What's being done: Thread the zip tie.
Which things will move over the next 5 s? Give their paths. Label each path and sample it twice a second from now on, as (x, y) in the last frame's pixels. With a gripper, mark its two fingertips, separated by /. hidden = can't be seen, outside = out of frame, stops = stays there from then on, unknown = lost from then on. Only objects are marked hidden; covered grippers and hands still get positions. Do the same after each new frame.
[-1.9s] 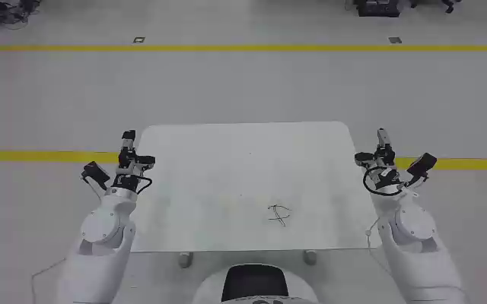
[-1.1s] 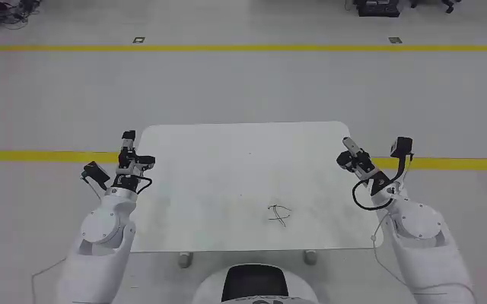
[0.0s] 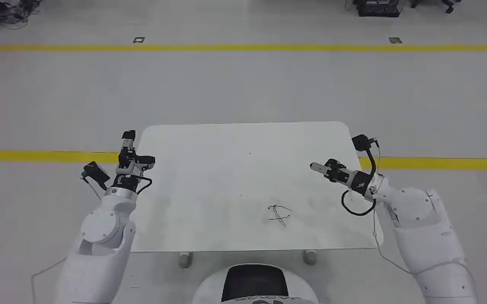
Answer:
robot's right gripper: (311, 166)/(325, 167) (282, 190)/(308, 172) (277, 199)/(305, 177) (270, 214)/(300, 189) (267, 217)/(298, 193) (265, 216)/(299, 198) (266, 221)/(300, 204) (260, 216)/(296, 203) (258, 217)/(293, 204) (267, 212)/(285, 206) (273, 213)/(278, 211)

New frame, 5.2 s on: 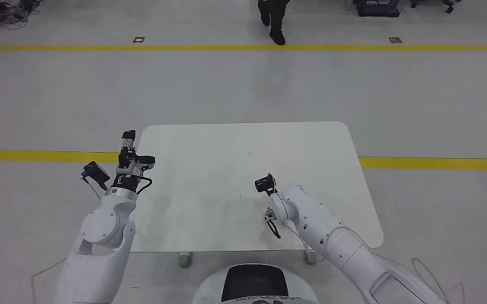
black zip tie: hidden hidden hidden hidden (277, 209) (278, 198) (279, 187) (275, 179) (285, 165) (295, 147) (299, 142)
robot's right gripper: (274, 213)/(277, 212) (275, 212)/(278, 211) (277, 212)/(277, 212) (276, 208)/(277, 208) (275, 203)/(275, 203) (277, 198)/(277, 198) (279, 181)/(279, 181) (275, 174)/(275, 174) (286, 159)/(286, 159) (300, 137)/(300, 137) (300, 137)/(300, 137)

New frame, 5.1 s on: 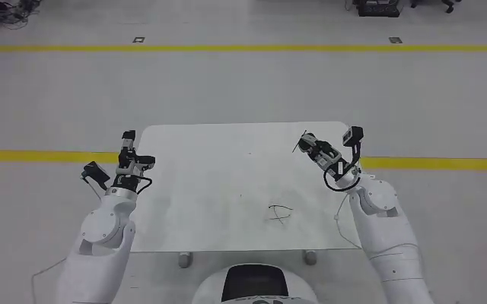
black zip tie: (299, 141) (307, 141) (304, 145) (297, 150) (290, 153) (285, 158) (281, 164) (279, 167) (277, 167) stops
robot's left gripper: (148, 158)/(130, 132) (148, 158)/(130, 132) (165, 156)/(150, 129) (191, 161)/(182, 134) (231, 170)/(221, 142) (247, 178)/(242, 151) (254, 180)/(253, 154) (262, 178)/(266, 154) (261, 178)/(267, 155) (264, 174)/(271, 151) (264, 171)/(271, 149)
robot's right gripper: (301, 136)/(301, 136) (311, 136)/(311, 136) (308, 138)/(308, 138) (304, 142)/(304, 142) (291, 149)/(290, 149) (288, 152)/(288, 153) (286, 157)/(286, 157) (283, 164)/(283, 164) (282, 161)/(281, 162) stops

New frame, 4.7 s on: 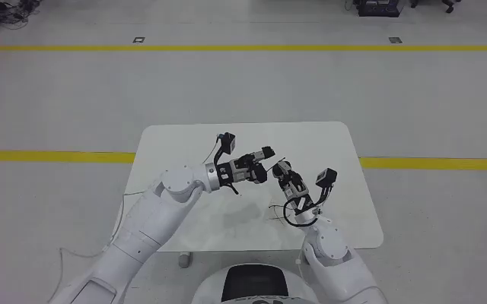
black zip tie: (274, 166) (276, 163) (278, 162) (280, 159) (280, 159) (279, 159) (279, 160) (279, 162) (279, 170) (279, 185) (278, 184)
robot's left gripper: (265, 173)/(271, 151) (265, 172)/(272, 150) (268, 170)/(275, 152) (271, 166)/(275, 155) (271, 165)/(273, 158) (271, 165)/(272, 162) (271, 164)/(271, 164) (270, 167)/(270, 167) (270, 175)/(271, 175) (268, 188)/(268, 188) (266, 188)/(266, 188)
robot's right gripper: (279, 161)/(278, 161) (281, 159)/(281, 159) (285, 158)/(284, 158) (286, 155)/(286, 156) (285, 155)/(285, 155) (284, 156)/(284, 156) (284, 157)/(284, 157) (300, 154)/(287, 169) (306, 155)/(288, 174) (313, 163)/(291, 185) (313, 171)/(290, 192)

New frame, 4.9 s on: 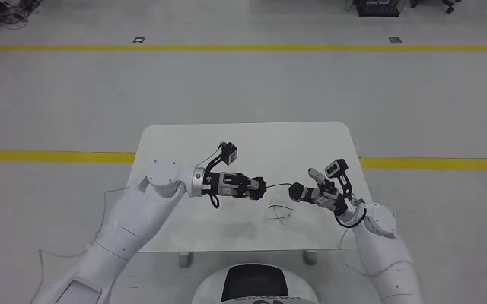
robot's right gripper: (312, 169)/(289, 190) (315, 172)/(291, 193) (311, 170)/(288, 191) (300, 168)/(281, 190) (303, 163)/(283, 189) (304, 164)/(283, 190) (307, 163)/(285, 188) (299, 170)/(285, 187) (294, 174)/(288, 181) (290, 178)/(288, 179) (290, 178)/(288, 180)

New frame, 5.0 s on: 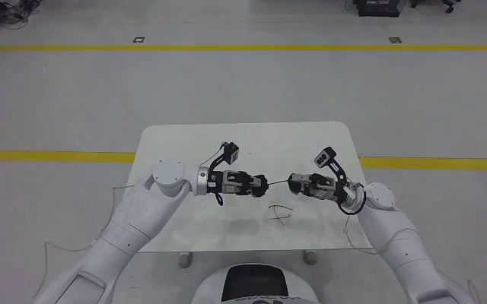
black zip tie: (279, 182) (279, 182) (279, 182) (279, 182) (279, 182) (280, 184) (283, 170) (275, 171) (269, 173) (268, 176) (269, 178)
robot's left gripper: (268, 185)/(268, 185) (268, 185)/(268, 185) (268, 185)/(268, 185) (268, 185)/(268, 185) (268, 185)/(268, 185) (259, 193)/(268, 174) (265, 192)/(270, 167) (270, 192)/(274, 167) (272, 191)/(277, 166) (273, 191)/(276, 166) (275, 185)/(278, 172)
robot's right gripper: (290, 178)/(288, 180) (296, 173)/(288, 183) (294, 176)/(288, 183) (292, 178)/(289, 182) (290, 180)/(290, 181) (292, 179)/(292, 179) (297, 167)/(297, 167) (288, 168)/(288, 169) (282, 170)/(281, 170) (280, 174)/(279, 174) (280, 180)/(280, 180)

